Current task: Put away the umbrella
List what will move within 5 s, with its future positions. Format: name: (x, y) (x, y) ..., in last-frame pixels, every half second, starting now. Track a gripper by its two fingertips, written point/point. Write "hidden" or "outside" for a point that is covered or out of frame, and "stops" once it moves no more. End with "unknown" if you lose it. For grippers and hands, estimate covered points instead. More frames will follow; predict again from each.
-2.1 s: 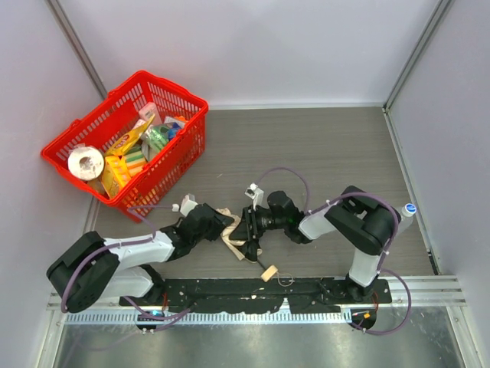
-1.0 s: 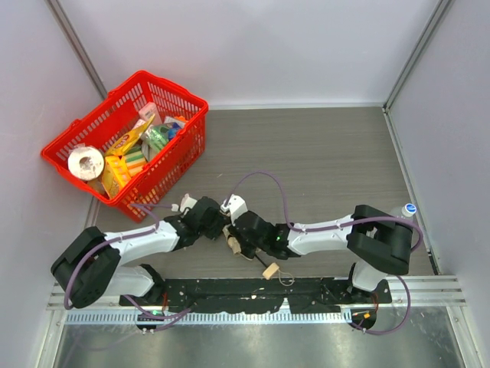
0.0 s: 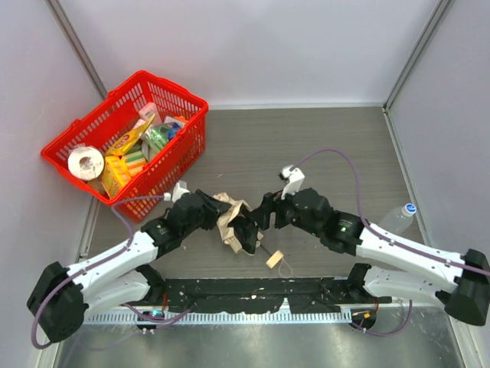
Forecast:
beige and black folding umbrella: (242, 227) (246, 192) (231, 188) (216, 184) (217, 184) (219, 184) (223, 174) (234, 153) (249, 140) (254, 135) (256, 132)
robot's left gripper: (225, 212)/(230, 204) (229, 175)/(231, 167) (203, 159)/(208, 151) (193, 167)/(199, 159) (194, 167)/(200, 159) (194, 168)/(200, 160) (199, 161)/(203, 152) (208, 136)/(209, 126) (226, 120)/(224, 112) (234, 119)/(231, 112) (236, 115)/(234, 109)
robot's right gripper: (251, 213)/(268, 206) (276, 191)/(296, 193) (262, 191)/(279, 181) (218, 195)/(231, 186) (223, 190)/(226, 188) (220, 193)/(221, 193) (221, 191)/(225, 189) (257, 201)/(270, 199) (265, 186)/(270, 199) (261, 180)/(257, 202) (255, 180)/(251, 203)

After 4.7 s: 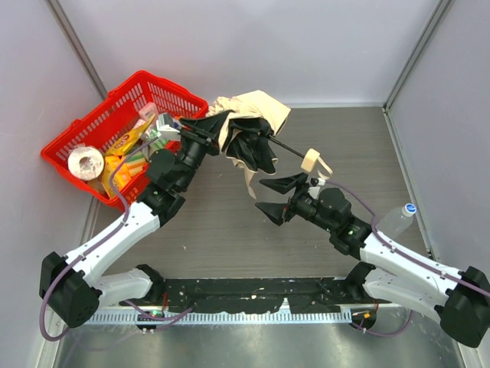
beige and black folding umbrella: (254, 133) (256, 131) (262, 151) (259, 194) (246, 221) (248, 231) (250, 232) (250, 232) (252, 231) stops
robot's left gripper: (233, 117)/(231, 110) (237, 115)/(234, 108) (245, 128)/(242, 120) (243, 193)/(247, 186) (232, 205)/(240, 200) (235, 214)/(242, 207) (234, 217)/(241, 211) (235, 218)/(242, 211) (235, 218)/(241, 210) (235, 217)/(241, 210) (231, 216)/(238, 209)
robot's right gripper: (260, 181)/(256, 203) (250, 179)/(246, 202) (248, 175)/(248, 175) (260, 165)/(260, 165) (246, 192)/(247, 191) (245, 211)/(246, 211) (238, 228)/(239, 227) (238, 229)/(239, 228) (238, 236)/(241, 232) (247, 233)/(259, 223) (258, 222)/(274, 213)

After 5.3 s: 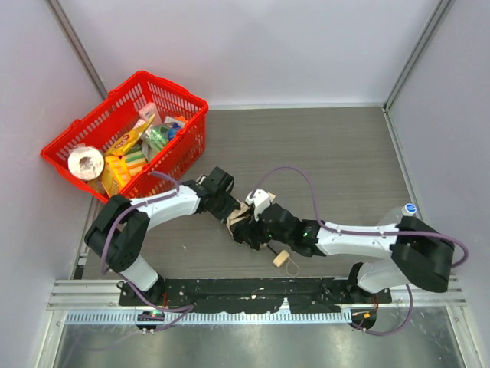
beige and black folding umbrella: (253, 228) (254, 227) (255, 224) (256, 223) (258, 221) (257, 219) (256, 216) (248, 201) (246, 180) (244, 159) (243, 146)
robot's left gripper: (233, 218)/(239, 210) (233, 219)/(239, 211) (232, 219)/(248, 200) (225, 217)/(242, 203) (236, 222)/(249, 204) (245, 215)/(252, 202) (247, 208)/(250, 202) (231, 191)/(236, 186) (227, 173)/(231, 169) (228, 152)/(230, 149) (229, 143)/(230, 140)
robot's right gripper: (244, 234)/(259, 221) (241, 227)/(250, 220) (249, 222)/(253, 220) (252, 224)/(254, 225) (252, 223)/(254, 224) (250, 219)/(252, 222) (250, 218)/(252, 221) (251, 196)/(264, 197) (265, 188)/(280, 189) (254, 190)/(263, 188) (235, 195)/(236, 195)

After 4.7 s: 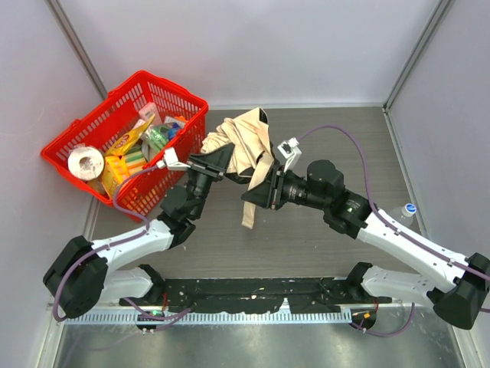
beige and black folding umbrella: (243, 149) (243, 143) (249, 140) (261, 144) (274, 157) (281, 157) (284, 154) (283, 149) (282, 141) (274, 129) (271, 154)
robot's left gripper: (229, 146)/(231, 143) (229, 141)/(229, 138) (231, 135)/(229, 131) (241, 133)/(239, 128) (253, 148)/(250, 140) (261, 151)/(259, 143) (263, 147)/(260, 138) (264, 143)/(260, 134) (262, 131)/(257, 125) (255, 117)/(252, 112) (258, 138)/(258, 135)
robot's right gripper: (243, 195)/(246, 194) (218, 207)/(218, 206) (219, 220)/(219, 219) (232, 217)/(232, 217) (250, 210)/(251, 210) (257, 207)/(257, 206) (244, 212)/(245, 211) (229, 211)/(232, 208) (244, 239)/(260, 219) (263, 258)/(278, 237) (276, 187)/(305, 169)

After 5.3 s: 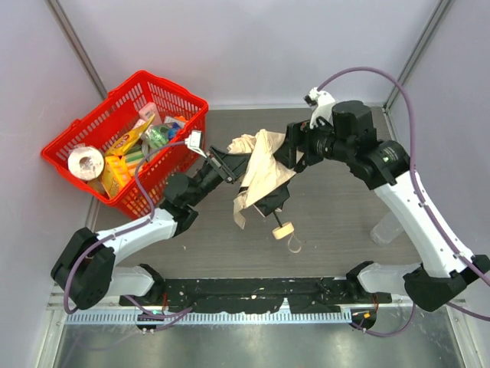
beige and black folding umbrella: (266, 174) (264, 178) (262, 181) (259, 185) (257, 189) (256, 193) (257, 197) (256, 208) (255, 208) (261, 200) (271, 193)
robot's left gripper: (259, 156)/(259, 154) (256, 159)/(255, 158) (257, 161)/(256, 160) (257, 162)/(257, 161) (255, 167)/(257, 166) (257, 170)/(258, 169) (256, 176)/(257, 174) (239, 195)/(248, 189) (212, 210)/(226, 206) (234, 200)/(249, 189) (253, 175)/(264, 164)
robot's right gripper: (274, 157)/(297, 149) (275, 176)/(288, 164) (259, 183)/(267, 173) (241, 186)/(253, 176) (240, 191)/(251, 182) (238, 197)/(253, 185) (245, 196)/(251, 192) (244, 211)/(249, 205) (253, 207)/(258, 202) (254, 204)/(260, 199) (260, 190)/(266, 183)

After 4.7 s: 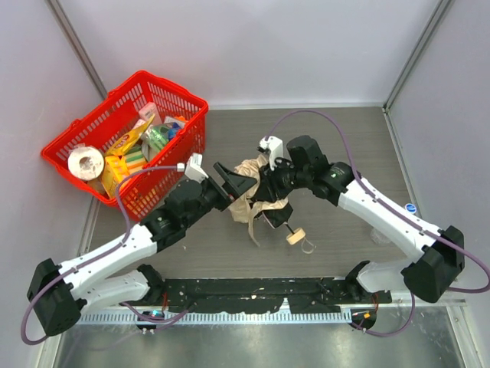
beige and black folding umbrella: (264, 196) (278, 189) (271, 216) (261, 226) (261, 228) (264, 227) (261, 224) (253, 222) (254, 222) (259, 222) (260, 225)
robot's left gripper: (241, 191)/(255, 179) (264, 166)/(268, 161) (262, 200)/(264, 199) (242, 217)/(244, 214) (241, 216)/(244, 213) (243, 215)/(246, 211) (239, 215)/(243, 210) (222, 219)/(239, 203) (235, 216)/(247, 197) (245, 209)/(247, 204) (246, 218)/(247, 212)
robot's right gripper: (256, 196)/(261, 190) (266, 186)/(272, 179) (265, 216)/(271, 209) (247, 229)/(254, 223) (246, 206)/(262, 193) (249, 232)/(262, 217) (246, 222)/(252, 217) (245, 222)/(250, 218) (245, 224)/(249, 221) (245, 220)/(251, 216) (248, 221)/(261, 212)

